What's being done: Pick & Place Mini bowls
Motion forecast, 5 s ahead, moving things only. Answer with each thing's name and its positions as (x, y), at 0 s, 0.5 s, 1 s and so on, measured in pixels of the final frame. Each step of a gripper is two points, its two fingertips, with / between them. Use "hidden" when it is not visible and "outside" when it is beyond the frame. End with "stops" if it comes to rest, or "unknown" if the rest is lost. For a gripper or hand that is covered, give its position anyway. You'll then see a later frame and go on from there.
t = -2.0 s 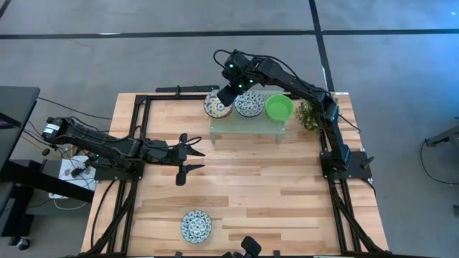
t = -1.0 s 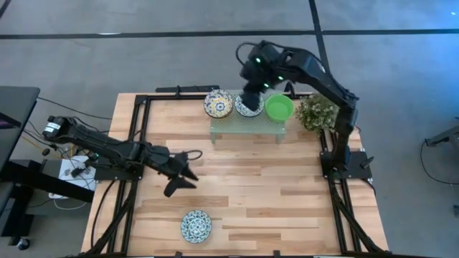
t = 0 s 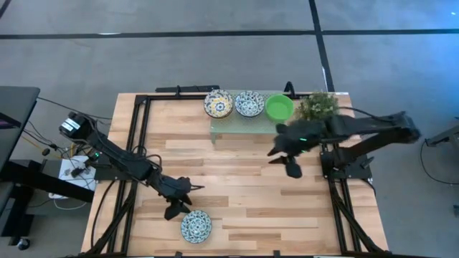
blue and white patterned mini bowl: (196, 226) (196, 226) (198, 223) (212, 195) (236, 139) (245, 105) (247, 97) (250, 101) stops
robot's left gripper: (192, 205)/(190, 213) (193, 211)/(192, 218) (197, 213)/(197, 213) (215, 190)/(215, 190) (232, 124)/(232, 124) (240, 89)/(240, 89) (242, 87)/(242, 87) (243, 91)/(243, 91) (243, 90)/(243, 91) (243, 85)/(245, 88) (215, 125)/(215, 125)

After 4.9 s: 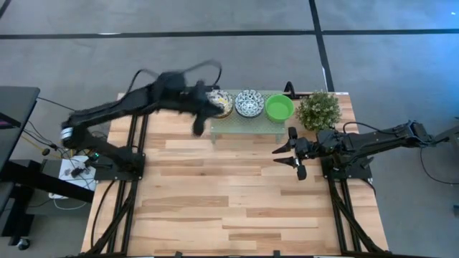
robot's left gripper: (225, 108)/(225, 111) (180, 155)/(180, 155) (181, 158)/(181, 158) (183, 159)/(183, 159) (180, 157)/(180, 157) (170, 157)/(170, 158) (175, 165)/(175, 165) (179, 168)/(179, 168) stops
robot's right gripper: (273, 160)/(272, 153) (273, 160)/(272, 153) (273, 160)/(272, 153) (273, 160)/(272, 153) (273, 160)/(272, 153) (273, 160)/(272, 153) (273, 160)/(272, 153) (273, 160)/(272, 153) (280, 160)/(278, 153) (287, 156)/(286, 149) (287, 156)/(286, 150)

